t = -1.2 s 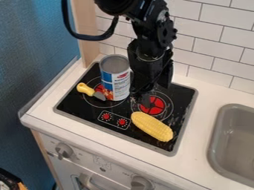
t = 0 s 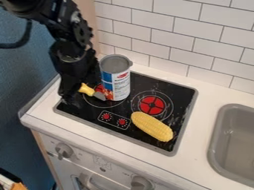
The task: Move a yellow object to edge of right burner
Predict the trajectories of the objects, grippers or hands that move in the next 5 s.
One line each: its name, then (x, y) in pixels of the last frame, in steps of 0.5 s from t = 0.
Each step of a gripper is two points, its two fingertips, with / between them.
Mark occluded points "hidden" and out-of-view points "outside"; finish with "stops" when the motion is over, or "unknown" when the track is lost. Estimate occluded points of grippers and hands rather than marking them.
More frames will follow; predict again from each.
yellow-handled toy knife: (91, 92) (91, 92) (91, 92) (91, 92) (94, 93) (98, 86) (118, 79) (159, 84) (175, 94) (179, 98) (179, 99)
black robot gripper: (77, 108)/(94, 86) (71, 97)/(84, 78) (76, 97)/(87, 81) (80, 96)/(90, 84) (83, 97)/(91, 87) (86, 89)/(95, 81) (105, 80)/(116, 73) (146, 83)/(158, 76) (165, 94)/(176, 86) (169, 97)/(180, 91) (167, 100)/(183, 91)

